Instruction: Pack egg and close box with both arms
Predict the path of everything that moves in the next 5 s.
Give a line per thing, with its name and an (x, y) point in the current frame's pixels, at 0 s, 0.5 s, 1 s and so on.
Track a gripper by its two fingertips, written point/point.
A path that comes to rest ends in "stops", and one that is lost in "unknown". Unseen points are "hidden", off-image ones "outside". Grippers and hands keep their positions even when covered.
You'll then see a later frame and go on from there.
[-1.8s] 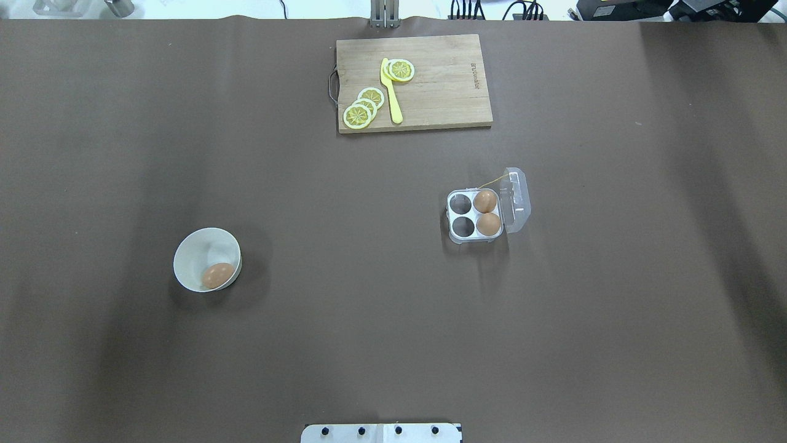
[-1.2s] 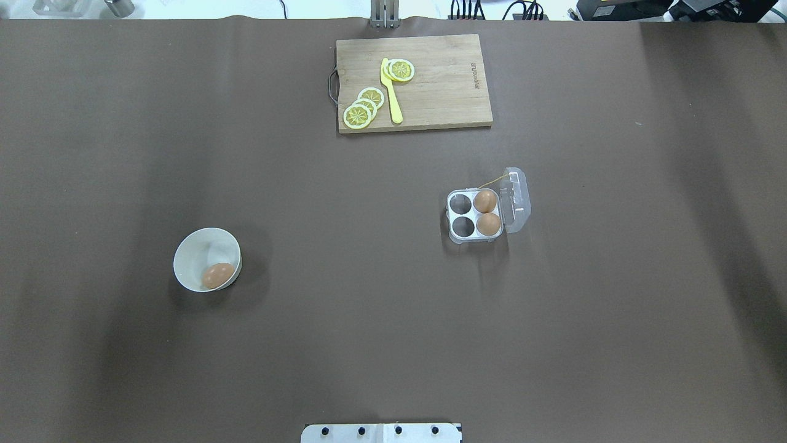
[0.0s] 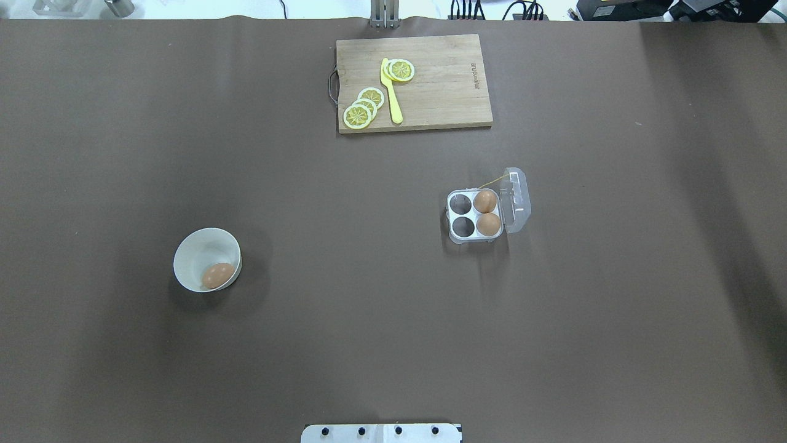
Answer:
robot's left gripper: outside (56, 117)/(84, 144) (143, 161)/(164, 193) (175, 195)/(191, 225) (185, 222)/(199, 254) (190, 238)/(204, 270) (199, 243)/(212, 276) (205, 246)/(218, 278) stops

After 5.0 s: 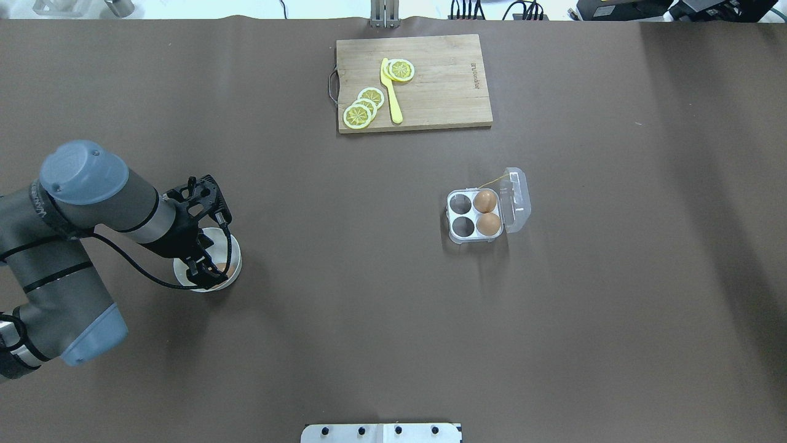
brown egg: (218, 274) (218, 274) (218, 275) (218, 276) (219, 276) (219, 275) (217, 271) (215, 264) (215, 263) (215, 261) (231, 252)

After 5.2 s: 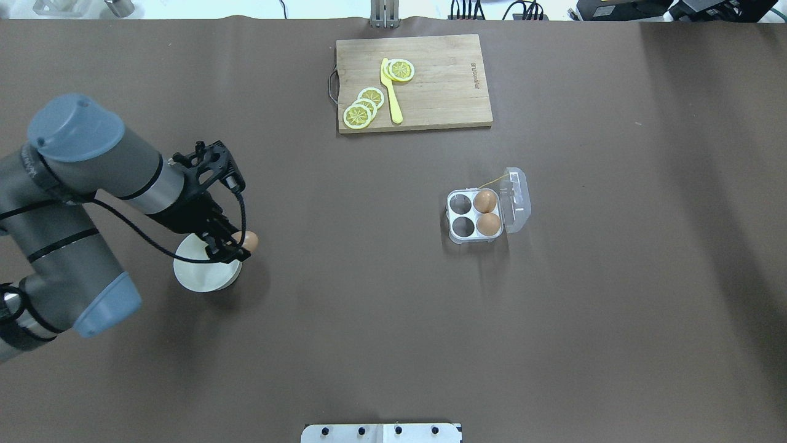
brown egg: (245, 241) (322, 210) (391, 197) (450, 194) (463, 198) (458, 210) (457, 217) (458, 222) (464, 224) stops
robot's left gripper: (239, 238)/(247, 256) (317, 203)/(330, 219) (384, 189)/(400, 204) (443, 188)/(460, 202) (458, 191)/(475, 205) (450, 203)/(467, 217) (451, 212)/(468, 227) (452, 213)/(469, 227) (449, 209)/(475, 230) (448, 203)/(480, 225) (401, 169)/(440, 188)

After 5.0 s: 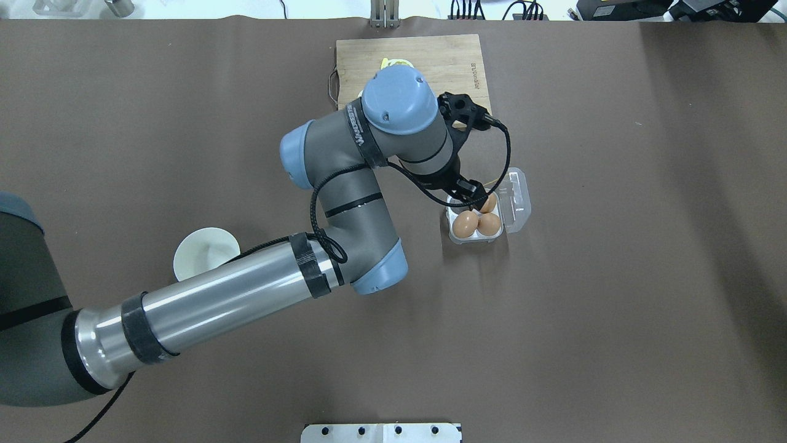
clear plastic egg box: (488, 209) (488, 209) (488, 209) (488, 209) (488, 209) (488, 209) (483, 210) (466, 215) stops
robot's left gripper: (407, 172)/(446, 191) (317, 140)/(357, 155) (222, 121)/(263, 132) (117, 111)/(159, 123) outside/(44, 123) outside outside outside outside outside outside
robot's right gripper: outside outside (740, 129)/(740, 129) (653, 136)/(653, 136) (596, 152)/(596, 152) (549, 175)/(549, 175) (519, 194)/(519, 194) (488, 189)/(488, 189) (492, 170)/(501, 170) (571, 109)/(607, 112) (702, 98)/(741, 99)

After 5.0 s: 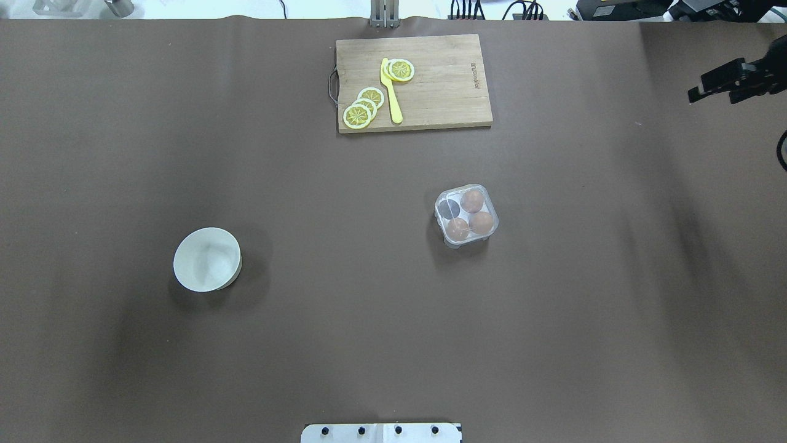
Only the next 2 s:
robot's right gripper: (692, 98)/(731, 99) outside outside outside outside

